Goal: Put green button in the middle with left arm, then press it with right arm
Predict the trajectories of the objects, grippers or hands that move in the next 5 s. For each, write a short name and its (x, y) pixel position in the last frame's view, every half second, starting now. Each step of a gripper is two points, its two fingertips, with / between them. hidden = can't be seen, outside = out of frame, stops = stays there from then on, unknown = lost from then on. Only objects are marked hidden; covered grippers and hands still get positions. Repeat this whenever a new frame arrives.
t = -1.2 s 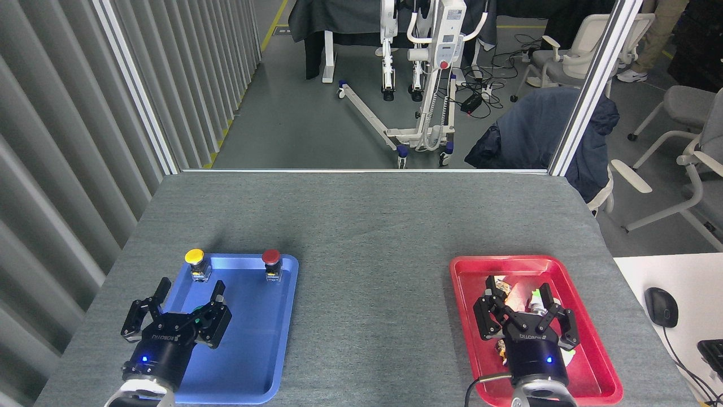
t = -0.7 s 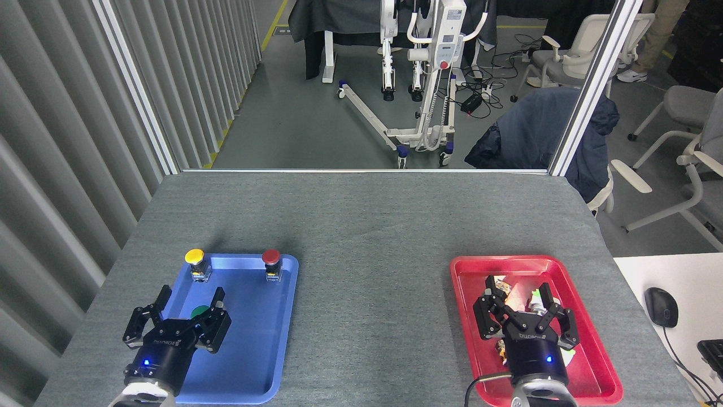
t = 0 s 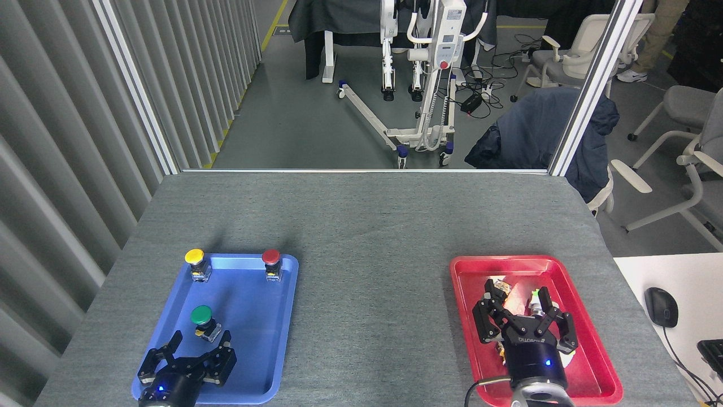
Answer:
green push button: (204, 323) (204, 323) (208, 317) (271, 294) (364, 298) (387, 315) (384, 321) stops
robot's left gripper: (181, 330)/(225, 329) (192, 322)/(232, 320) (214, 308)/(214, 308) (272, 276)/(272, 276) (398, 292)/(398, 292) (377, 294)/(409, 316) (361, 314)/(393, 340) (261, 291)/(300, 311) (191, 285)/(237, 296) (201, 289)/(248, 294) (200, 289)/(247, 293)
robot's right gripper: (540, 289)/(490, 283) (538, 289)/(489, 283) (538, 288)/(489, 282) (539, 292)/(490, 286) (543, 295)/(494, 290) (541, 298)/(493, 293) (540, 300)/(492, 295) (509, 286)/(506, 286) (413, 278)/(413, 278) (392, 292)/(392, 292) (387, 298)/(387, 298)

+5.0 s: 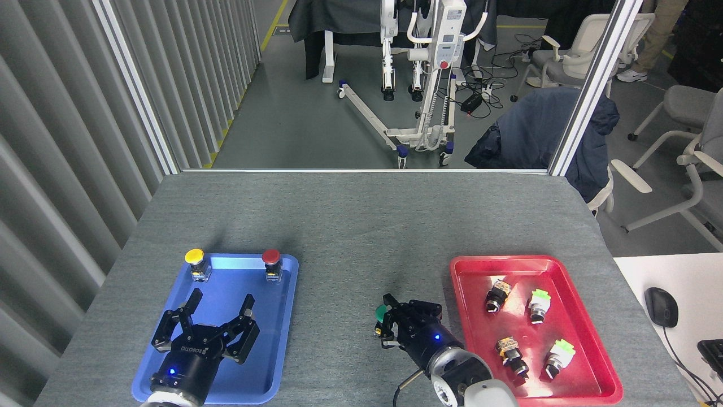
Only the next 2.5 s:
robot's right gripper: (387, 298)/(387, 298) (382, 310)/(382, 310) (394, 309)/(374, 319) (455, 242)/(411, 245) (524, 266)/(479, 259) (544, 301)/(495, 296)

